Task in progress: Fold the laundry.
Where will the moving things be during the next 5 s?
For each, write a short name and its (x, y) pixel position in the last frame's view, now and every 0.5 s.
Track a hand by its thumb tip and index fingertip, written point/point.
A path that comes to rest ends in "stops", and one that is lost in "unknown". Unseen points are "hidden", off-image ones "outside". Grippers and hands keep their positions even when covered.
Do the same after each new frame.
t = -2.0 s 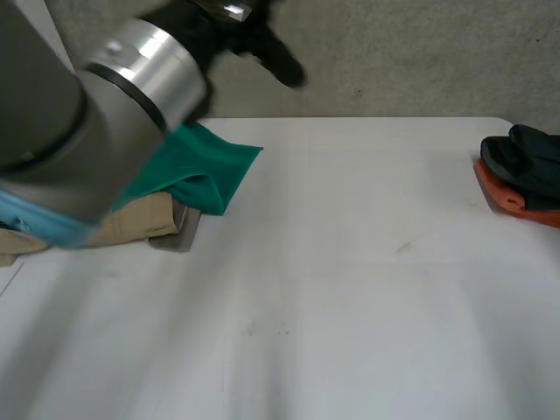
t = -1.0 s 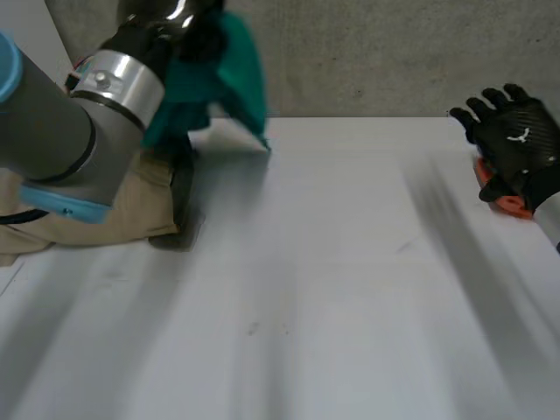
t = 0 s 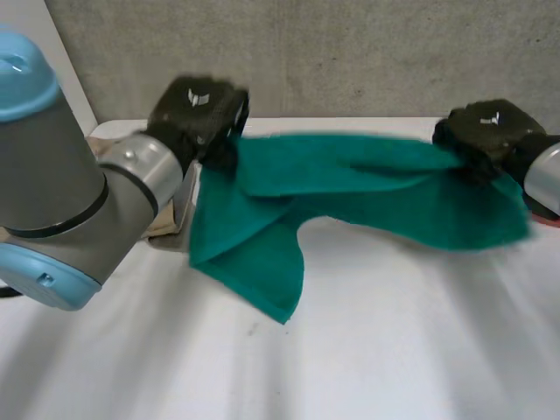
green towel: (337, 201) (333, 153) (331, 185) (329, 217) (330, 233) (341, 226) (360, 199) (364, 125) (362, 96) (343, 217) (351, 203)
left robot hand: (226, 166)/(238, 140) (222, 98)/(235, 61) (217, 175)/(235, 134) (212, 251)/(236, 206) (208, 275)/(233, 233) (205, 235)/(225, 194) (187, 180)/(210, 144) (187, 133)/(207, 95) (190, 120)/(207, 81) (197, 221)/(213, 181) (182, 201)/(199, 166)
right robot hand: (473, 179)/(442, 149) (486, 127)/(464, 94) (473, 181)/(448, 149) (461, 236)/(433, 204) (450, 275)/(420, 240) (454, 270)/(422, 235) (478, 215)/(447, 181) (481, 160)/(454, 125) (477, 142)/(453, 107) (463, 244)/(440, 213) (511, 223)/(491, 194)

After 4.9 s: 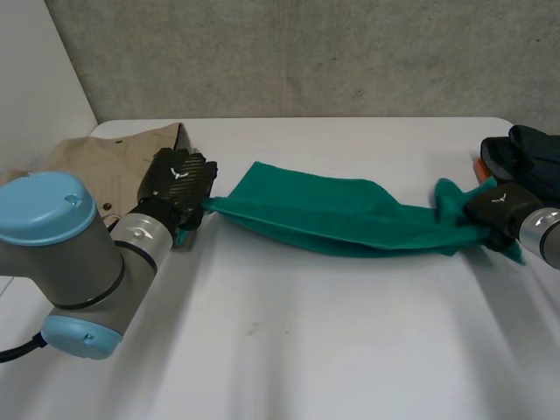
green towel: (350, 216) (352, 168) (341, 201) (337, 87) (337, 276) (334, 266) (344, 252) (356, 250) (409, 260) (353, 262) (342, 264)
left robot hand: (193, 225)/(210, 188) (153, 131)/(169, 101) (166, 131)/(182, 101) (149, 109)/(159, 74) (145, 348)/(182, 308) (187, 241)/(209, 208) (200, 203)/(219, 147) (201, 222)/(222, 152) (199, 231)/(223, 152) (207, 225)/(231, 143) (240, 229)/(266, 145)
right robot hand: (494, 245)/(470, 217) (555, 154)/(547, 122) (531, 136)/(510, 105) (507, 102)/(488, 68) (525, 302)/(484, 271) (505, 254)/(471, 220) (492, 234)/(463, 179) (520, 261)/(497, 223) outside (338, 264)/(281, 204) (400, 271)/(360, 225)

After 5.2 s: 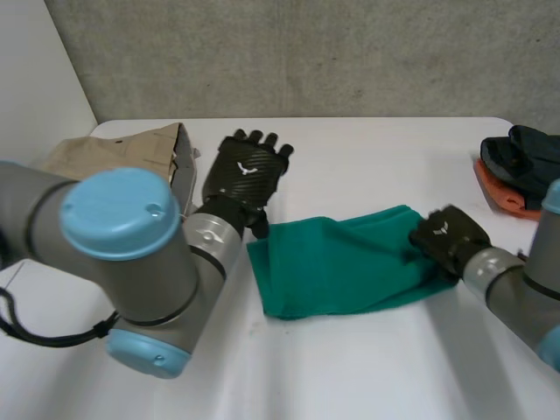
green towel: (350, 264) (312, 263) (304, 268) (303, 269) (299, 266) (302, 256) (308, 242) (308, 242) (308, 239) (398, 150) (516, 37)
left robot hand: (261, 233)/(287, 150) (258, 225)/(278, 138) (268, 273)/(282, 198) (273, 249)/(298, 166) (290, 245)/(334, 163) (296, 234)/(349, 150) (289, 225)/(339, 139) (289, 232)/(338, 146) (289, 232)/(338, 146) (290, 217)/(340, 125) (292, 197)/(342, 96)
right robot hand: (442, 276)/(413, 240) (361, 247)/(332, 180) (352, 277)/(323, 204) (367, 282)/(329, 211) (337, 300)/(296, 233) (326, 288)/(289, 231) (341, 265)/(312, 216) (349, 286)/(319, 230) (346, 277)/(316, 217) (438, 178)/(419, 131) (558, 54)/(556, 22)

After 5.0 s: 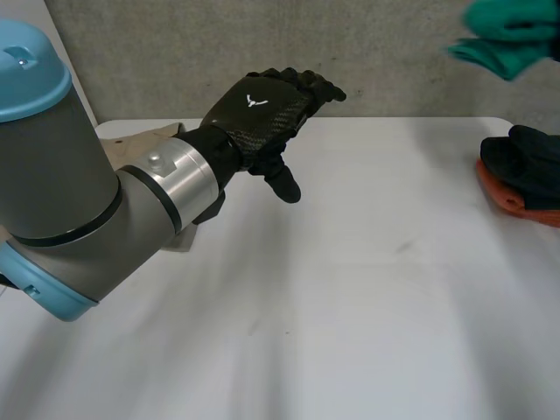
green towel: (516, 37) (537, 126) (541, 144) (541, 144) (541, 144) hidden (541, 144) stops
khaki shorts: (98, 191) (98, 191) (98, 191) (98, 189) (177, 211) (297, 257) (302, 251) (302, 236) stops
left robot hand: (292, 197)/(342, 96) (308, 217)/(360, 120) (206, 197)/(241, 115) (107, 177)/(122, 120) (207, 207)/(227, 159) (293, 262)/(324, 179) (234, 287)/(255, 218) (237, 269)/(253, 232) (243, 301)/(262, 256) (250, 332)/(271, 279) (234, 328)/(255, 274)
right robot hand: (558, 54)/(556, 22) outside outside (443, 191)/(406, 112) (472, 219)/(439, 141) (473, 248)/(438, 167) (432, 281)/(391, 223) (424, 251)/(394, 221) (423, 260)/(393, 226) (423, 269)/(393, 232) (414, 267)/(384, 224)

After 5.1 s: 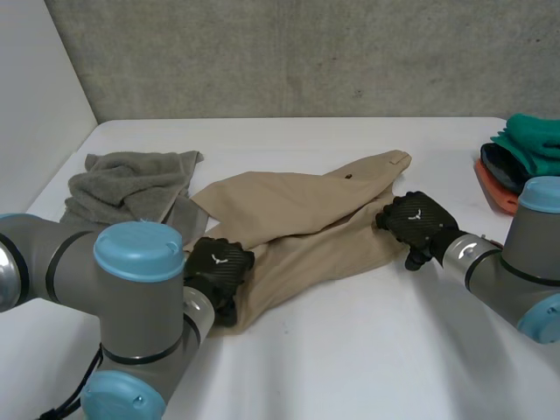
khaki shorts: (297, 234) (297, 223) (319, 192) (312, 58) (302, 192) (293, 214) (288, 199) (293, 201) (318, 242) (319, 153) (312, 103)
left robot hand: (227, 322)/(248, 270) (220, 271)/(238, 236) (200, 140)/(213, 105) (161, 23)/(178, 18) (223, 239)/(241, 201) (216, 271)/(235, 232) (212, 219)/(227, 187) (213, 201)/(225, 172) (223, 253)/(238, 221) (193, 137)/(209, 120) (184, 94)/(200, 81)
right robot hand: (411, 265)/(381, 221) (420, 234)/(394, 204) (486, 114)/(464, 87) outside (413, 192)/(395, 157) (417, 277)/(382, 219) (405, 247)/(381, 204) (410, 236)/(390, 203) (451, 264)/(420, 232) (468, 139)/(444, 122) (443, 80)/(427, 66)

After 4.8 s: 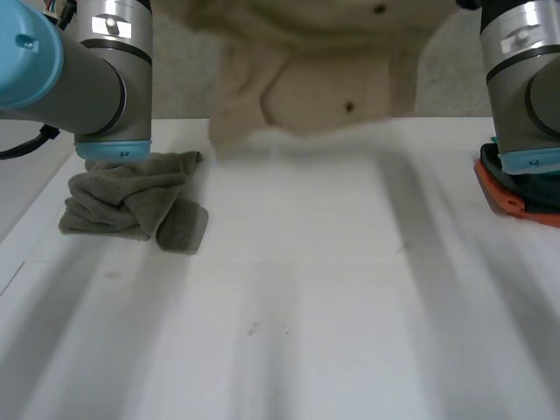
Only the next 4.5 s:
khaki shorts: (311, 48) (315, 186) (311, 279) (311, 296) (311, 294) (311, 291) (313, 280) (313, 276) (315, 272) (317, 267)
left robot hand: (159, 0)/(175, 0) (221, 234)/(236, 201) (214, 313)/(251, 239) (205, 308)/(242, 239) (196, 284)/(228, 230) (195, 285)/(224, 238) (232, 389)/(263, 317) (265, 418)/(295, 343) (248, 340)/(272, 281) (220, 241)/(236, 201)
right robot hand: (468, 3)/(455, 0) (404, 196)/(385, 165) (461, 314)/(420, 277) (471, 333)/(426, 294) (469, 327)/(424, 287) (463, 314)/(421, 275) (440, 272)/(414, 240) (435, 261)/(414, 230) (435, 250)/(413, 219) (435, 237)/(411, 207)

